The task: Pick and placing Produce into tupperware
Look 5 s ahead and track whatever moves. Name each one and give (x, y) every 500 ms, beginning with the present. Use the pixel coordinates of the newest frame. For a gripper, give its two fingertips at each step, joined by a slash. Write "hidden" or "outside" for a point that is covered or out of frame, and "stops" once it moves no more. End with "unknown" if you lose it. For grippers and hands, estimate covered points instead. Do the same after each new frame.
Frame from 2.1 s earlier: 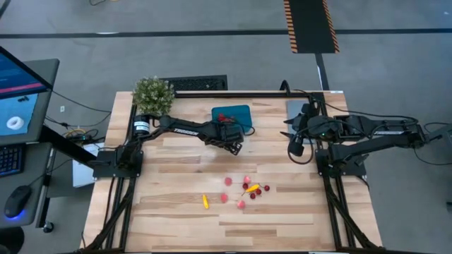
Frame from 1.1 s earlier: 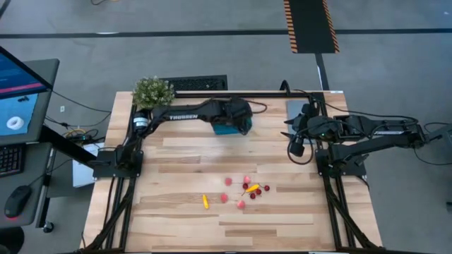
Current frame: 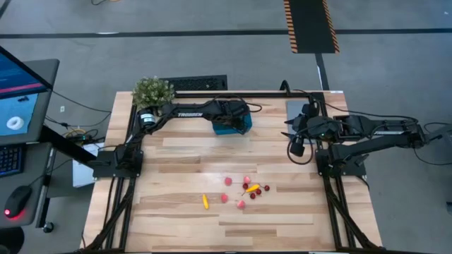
robot's left gripper: (231, 120)/(236, 124) (231, 119)/(238, 124) (233, 118)/(239, 124) (236, 149)/(240, 158) (221, 178)/(225, 188) (218, 184)/(222, 196) (225, 187)/(227, 199) stops

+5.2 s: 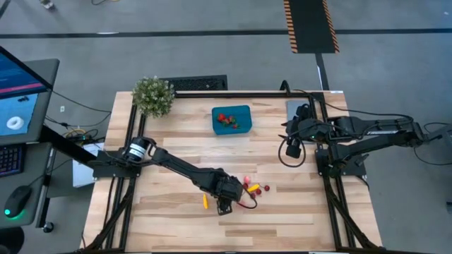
robot's left gripper: (224, 190)/(226, 200) (225, 191)/(226, 196) (225, 191)/(226, 196) (225, 191)/(226, 196) (229, 190)/(231, 195) (231, 156)/(233, 161) (234, 117)/(237, 122) (244, 115)/(246, 119) (240, 115)/(245, 122) (243, 120)/(248, 130) (235, 146)/(239, 158)

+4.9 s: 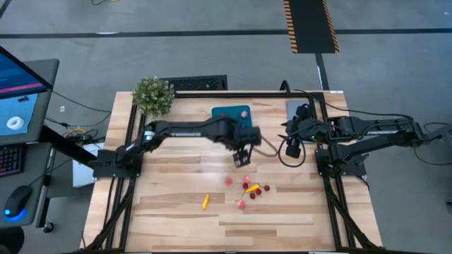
small pink peach: (228, 181) hidden hidden hidden hidden hidden hidden hidden (230, 172) (224, 157) (218, 142)
robot's left gripper: (238, 141)/(242, 152) (227, 170)/(231, 183) (227, 173)/(230, 186) (226, 174)/(228, 186) (227, 176)/(229, 188) (229, 178)/(230, 186) (231, 180)/(232, 186) (241, 169)/(243, 176) (232, 181)/(228, 192) (200, 231)/(193, 242) (216, 148)/(221, 157)

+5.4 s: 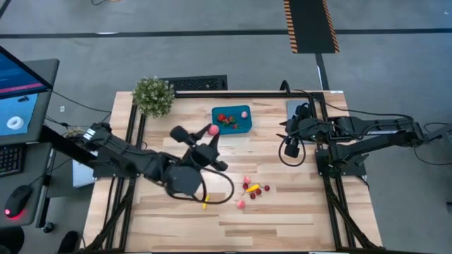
small pink peach: (213, 130) (233, 162) (245, 181) hidden hidden hidden hidden hidden hidden hidden hidden
robot's left gripper: (213, 123)/(220, 129) (250, 177)/(248, 187) (240, 131)/(243, 139) (229, 100)/(233, 105) (230, 117)/(234, 120) (230, 121)/(235, 124) (232, 119)/(238, 124) (239, 115)/(245, 121) (245, 126)/(250, 135) (250, 153)/(254, 163) (255, 165)/(259, 173)

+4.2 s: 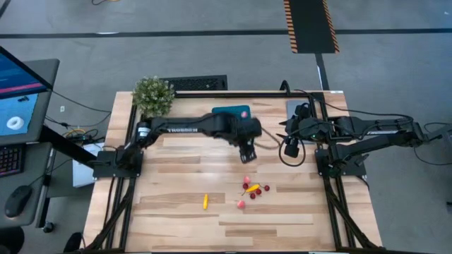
robot's left gripper: (248, 140)/(251, 149) (253, 158)/(256, 168) (251, 168)/(255, 176) (248, 171)/(253, 179) (249, 170)/(254, 178) (248, 169)/(253, 178) (247, 169)/(253, 179) (247, 170)/(253, 180) (245, 171)/(251, 181) (233, 164)/(238, 175) (234, 166)/(239, 176)

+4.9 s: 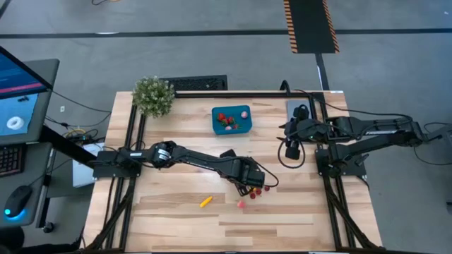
robot's left gripper: (235, 166)/(240, 177) (236, 173)/(242, 184) (231, 169)/(236, 180) (219, 153)/(224, 166) (231, 161)/(234, 173) (234, 168)/(235, 183) (235, 171)/(236, 185) (235, 172)/(236, 186) (235, 174)/(236, 186) stops

